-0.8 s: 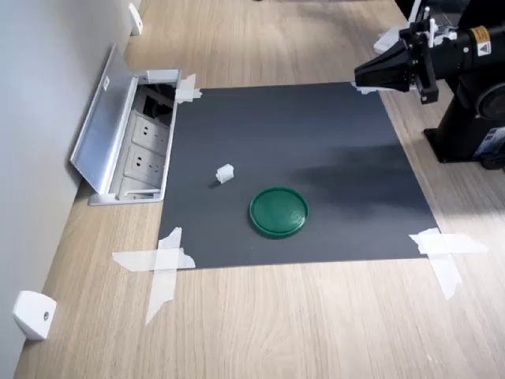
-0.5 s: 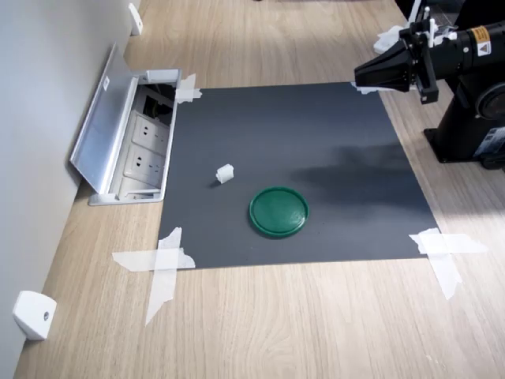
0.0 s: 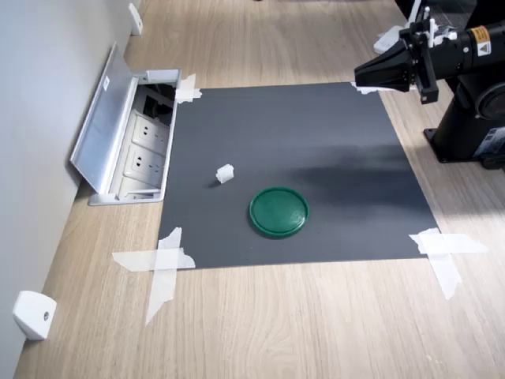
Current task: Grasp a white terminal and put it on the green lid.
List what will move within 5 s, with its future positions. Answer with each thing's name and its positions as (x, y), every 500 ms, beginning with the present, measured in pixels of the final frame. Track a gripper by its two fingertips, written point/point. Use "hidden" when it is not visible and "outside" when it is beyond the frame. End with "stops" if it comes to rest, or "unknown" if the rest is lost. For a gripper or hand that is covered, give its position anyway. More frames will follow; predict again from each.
gripper: (357, 82)/(357, 82) (357, 82)/(357, 82) (357, 82)/(357, 82) (354, 83)/(354, 83) (334, 85)/(334, 85) (306, 59)/(306, 59) (259, 100)/(255, 93) (241, 141)/(222, 120) (241, 178)/(219, 160) (237, 180)/(219, 165) (232, 178)/(226, 173)

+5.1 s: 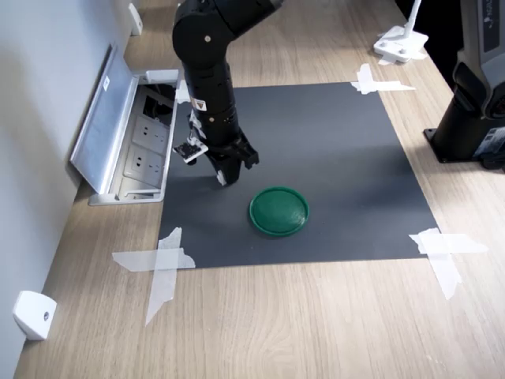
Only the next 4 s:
white terminal block: (226, 175) (242, 184) (266, 198) (278, 203) stops
gripper: (232, 178)/(228, 175) (249, 186)/(244, 183) (285, 202)/(279, 199) (282, 204)/(275, 198) (288, 209)/(265, 191) (219, 108)/(219, 108) (243, 19)/(243, 19) (336, 51)/(336, 51) (355, 72)/(355, 72)

